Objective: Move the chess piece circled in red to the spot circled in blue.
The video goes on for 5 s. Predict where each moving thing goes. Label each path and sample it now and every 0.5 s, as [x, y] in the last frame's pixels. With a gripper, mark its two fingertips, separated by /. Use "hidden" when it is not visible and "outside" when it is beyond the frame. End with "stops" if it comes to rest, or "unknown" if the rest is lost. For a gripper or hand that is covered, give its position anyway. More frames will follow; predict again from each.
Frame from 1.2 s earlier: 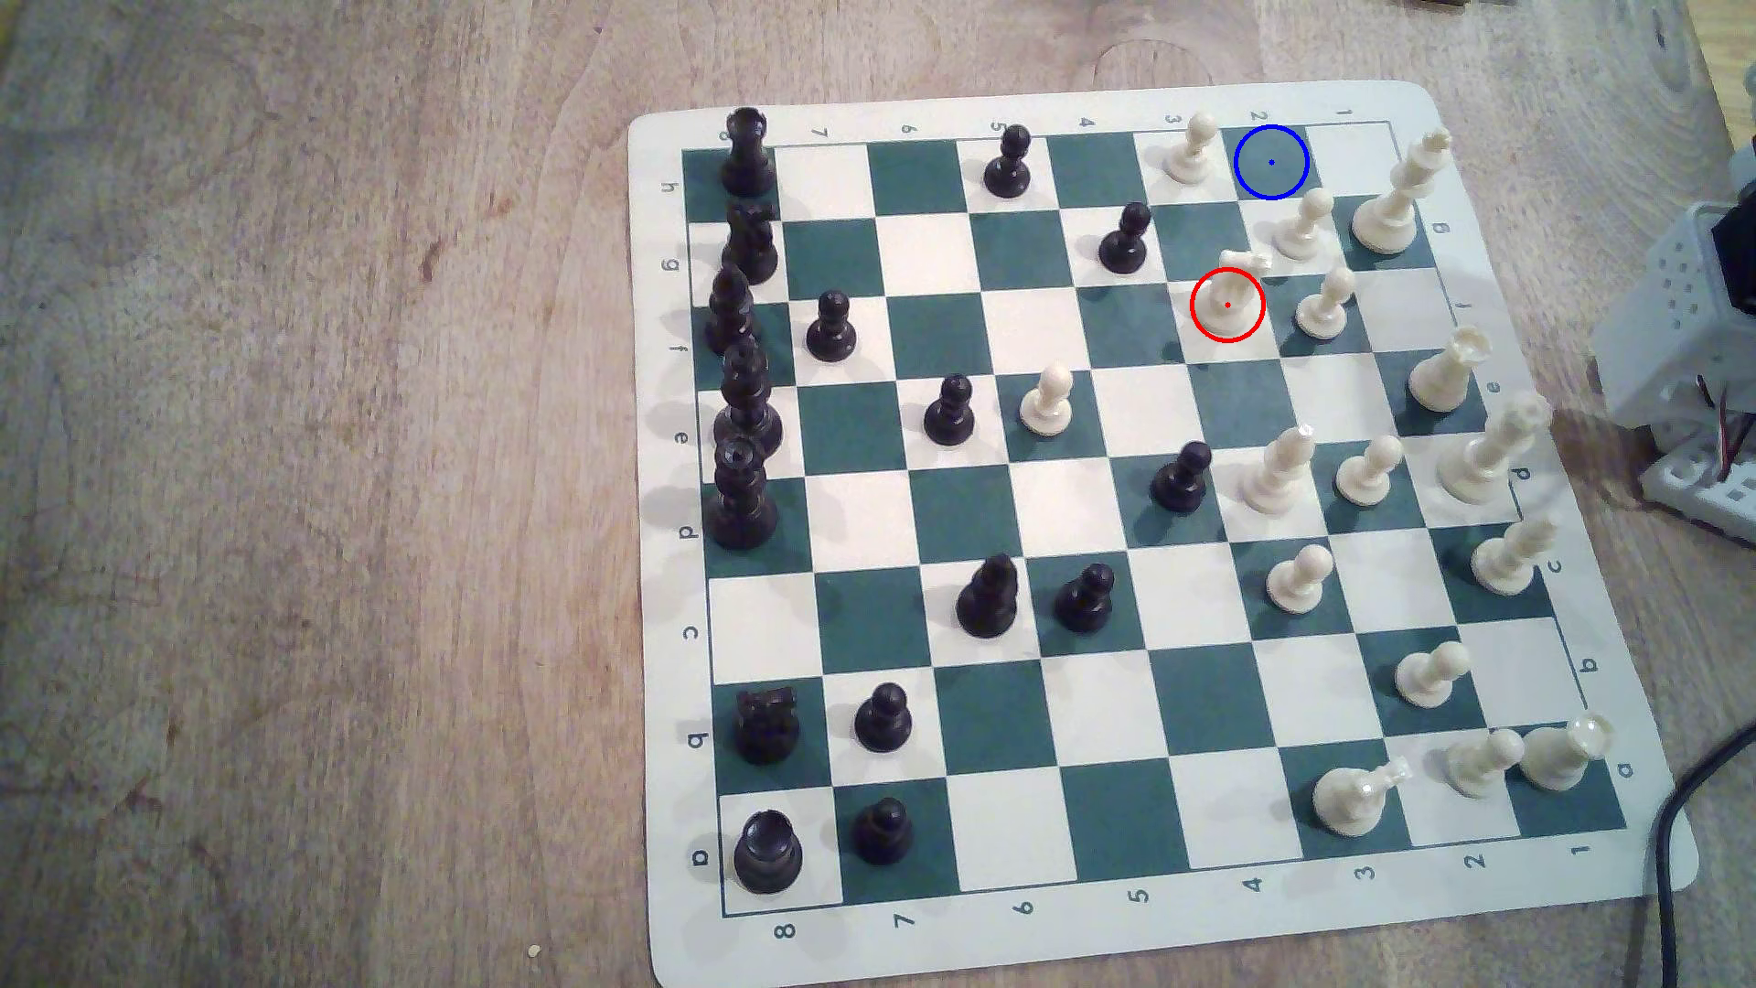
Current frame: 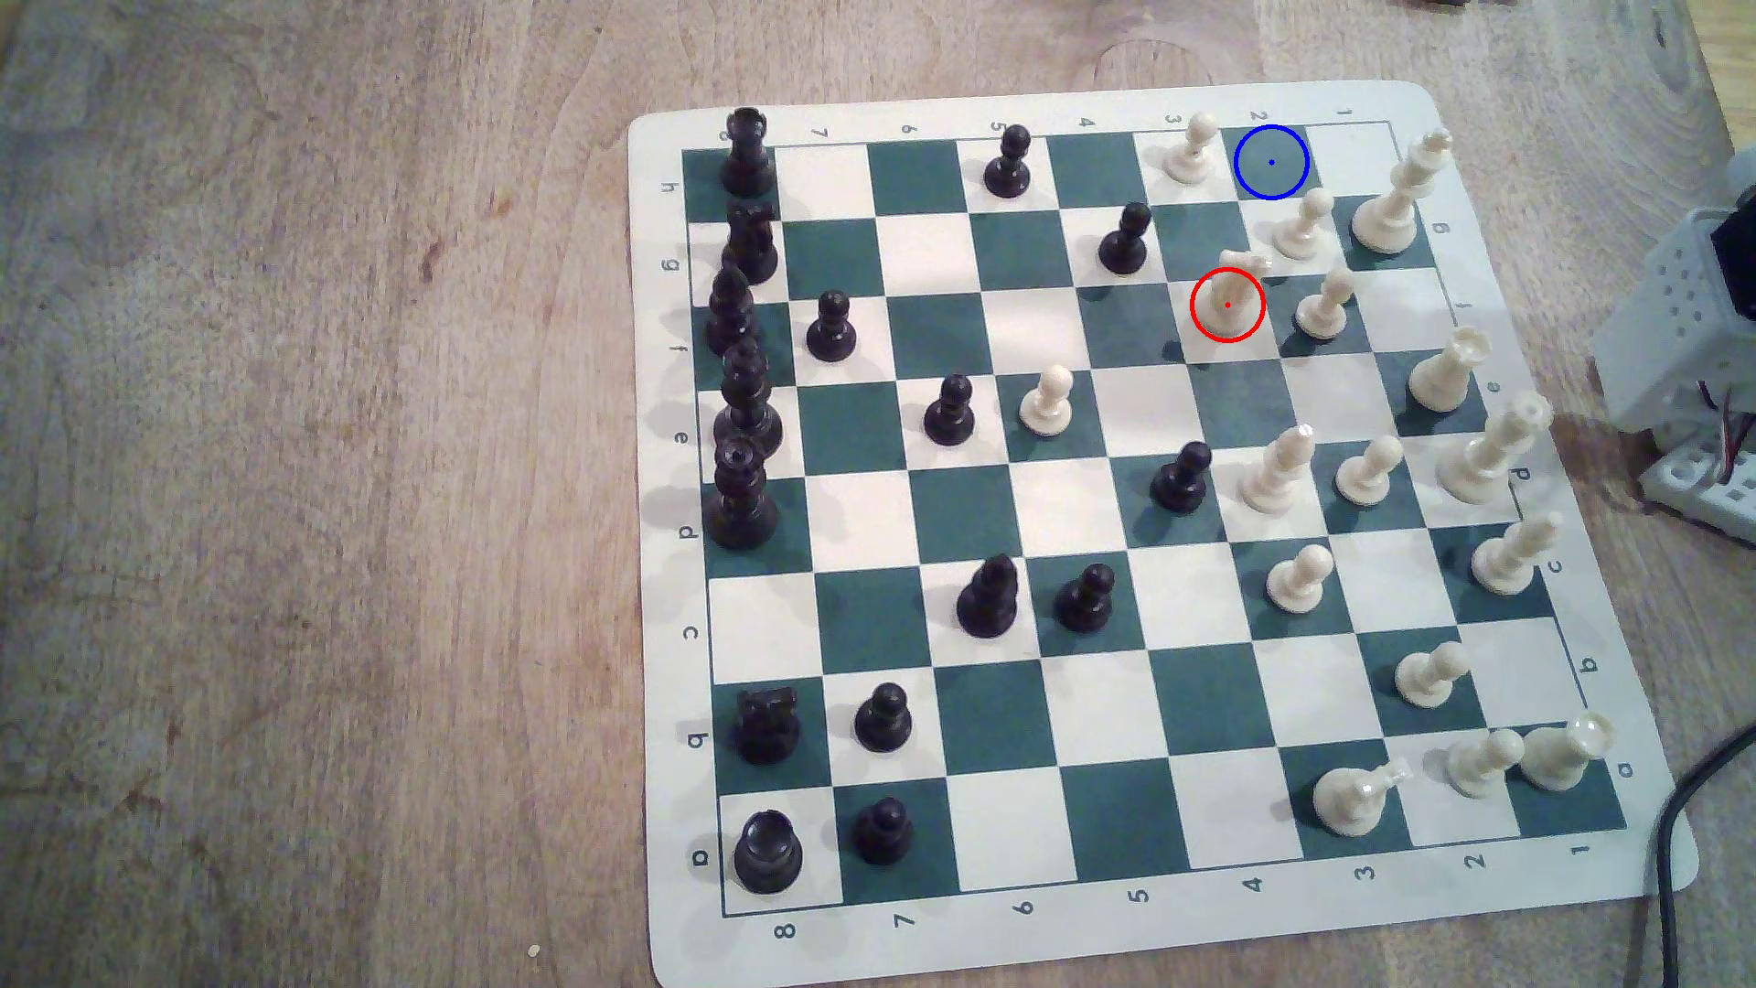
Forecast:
white knight: [1235, 291] [1235, 291] [1235, 291] [1235, 291] [1235, 291] [1235, 291] [1256, 242] [1277, 194] [1303, 142] [1317, 111] [1302, 121]
gripper: outside [1444, 73]/[1442, 62] [1364, 255]/[1359, 220] [1286, 262]/[1285, 220] [1251, 253]/[1253, 206] [1226, 279]/[1229, 235] [1216, 287]/[1217, 278] [1239, 260]/[1239, 253] [1301, 128]/[1303, 122] [1284, 106]/[1287, 101] [1266, 141]/[1269, 136]

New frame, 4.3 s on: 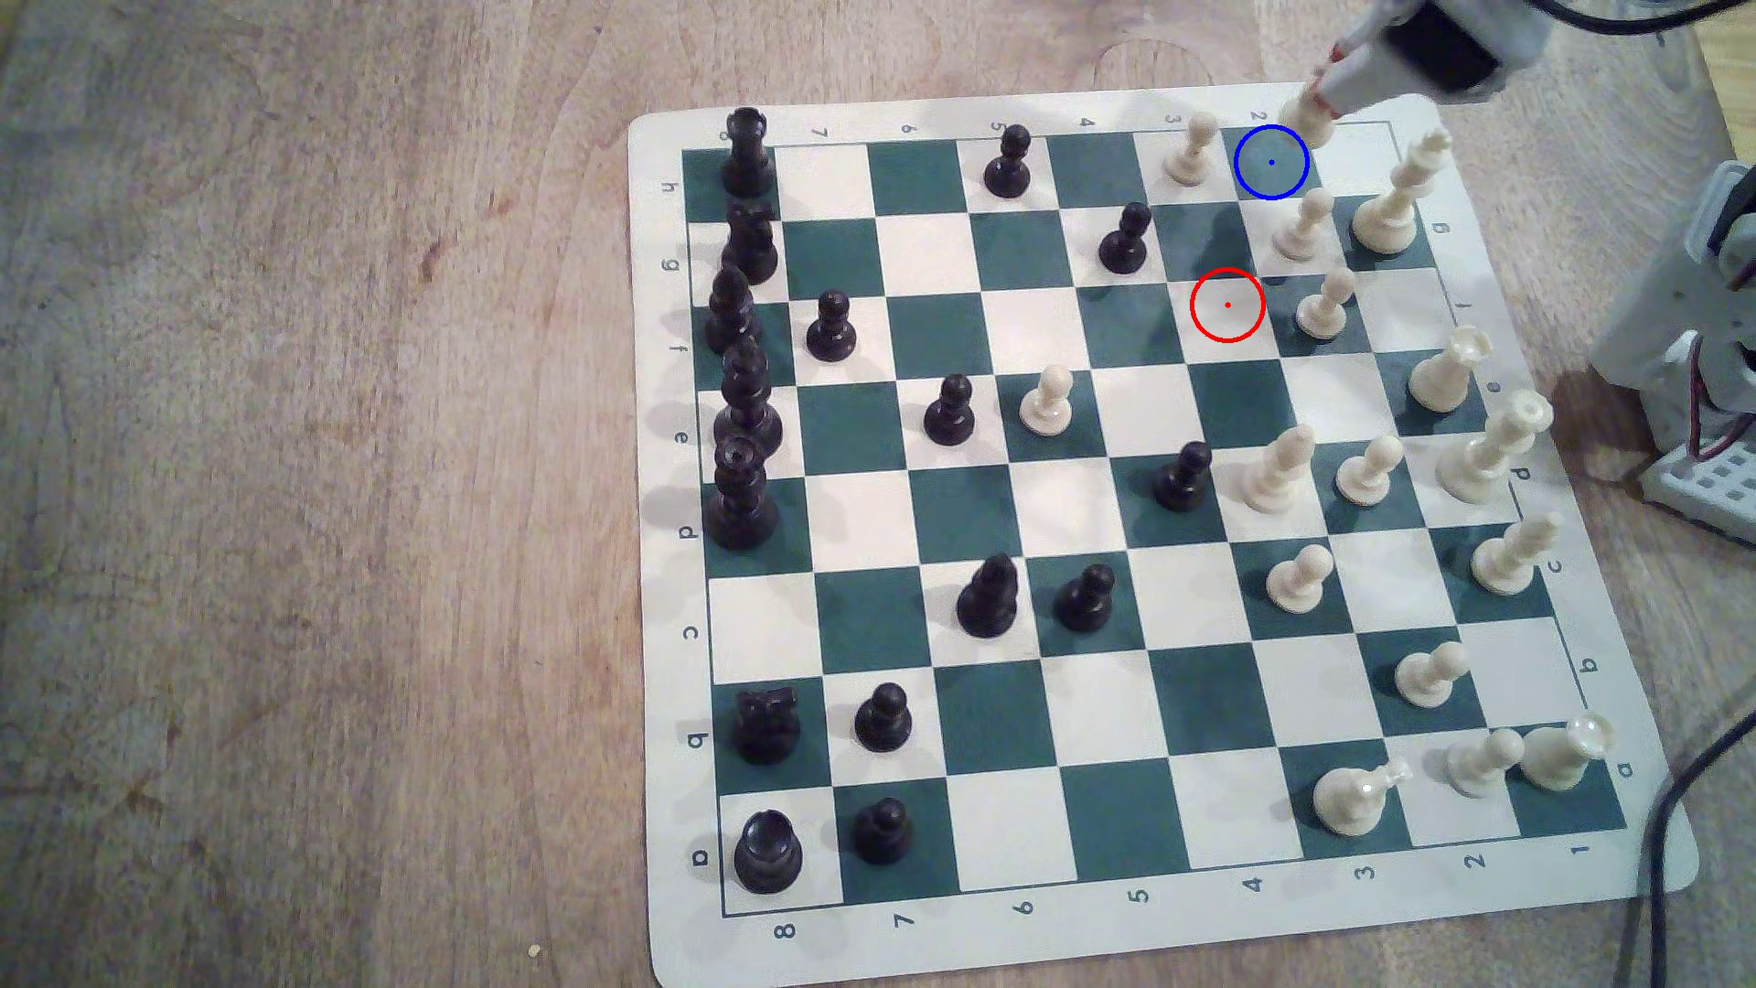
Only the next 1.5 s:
white knight: [1322, 107] [1308, 117] [1293, 127] [1279, 137]
gripper: [1307, 104]/[1309, 99] [1272, 137]/[1274, 132] stops

